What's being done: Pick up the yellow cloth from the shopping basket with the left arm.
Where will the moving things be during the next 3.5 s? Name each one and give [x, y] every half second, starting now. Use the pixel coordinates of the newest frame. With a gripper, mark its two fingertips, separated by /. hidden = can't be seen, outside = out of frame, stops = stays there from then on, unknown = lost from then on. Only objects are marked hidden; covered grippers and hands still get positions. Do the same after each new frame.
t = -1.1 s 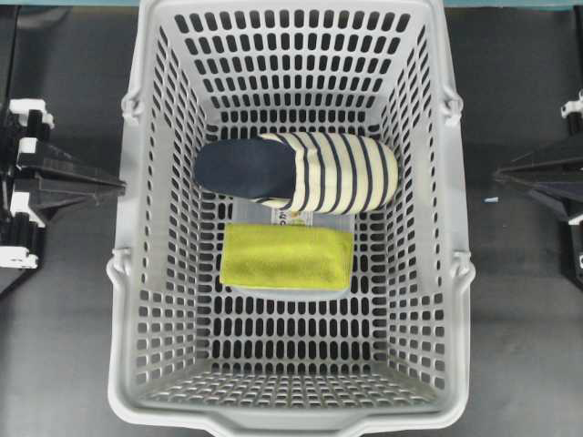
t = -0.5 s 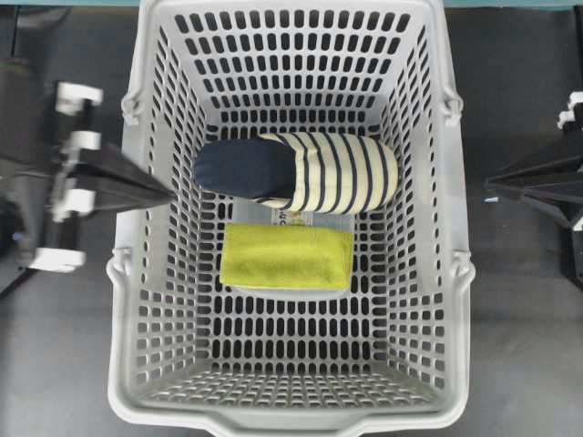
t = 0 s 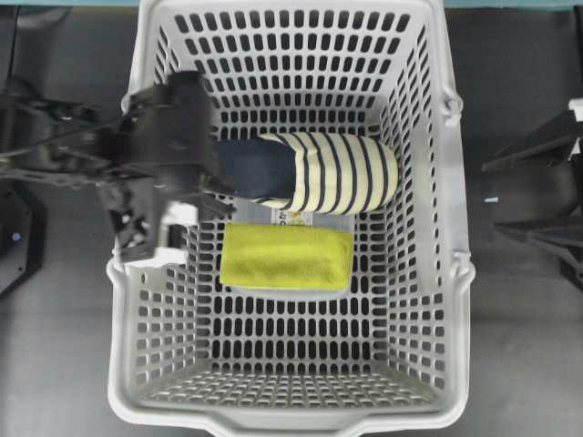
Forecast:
yellow cloth: [287, 257] [287, 257] [286, 258] [279, 260] [278, 239] [274, 215] [273, 215] [269, 214]
robot's left gripper: [257, 180]/[255, 212] [311, 195]/[306, 264] [311, 229]/[306, 289] [304, 250]/[301, 269] [312, 210]/[309, 234] [306, 193]/[304, 218] [304, 194]/[302, 219] [298, 194]/[297, 219]
robot's right gripper: [512, 233]/[503, 155] [516, 234]/[505, 156] [521, 232]/[510, 153] [532, 230]/[519, 150] [538, 231]/[525, 151] stops

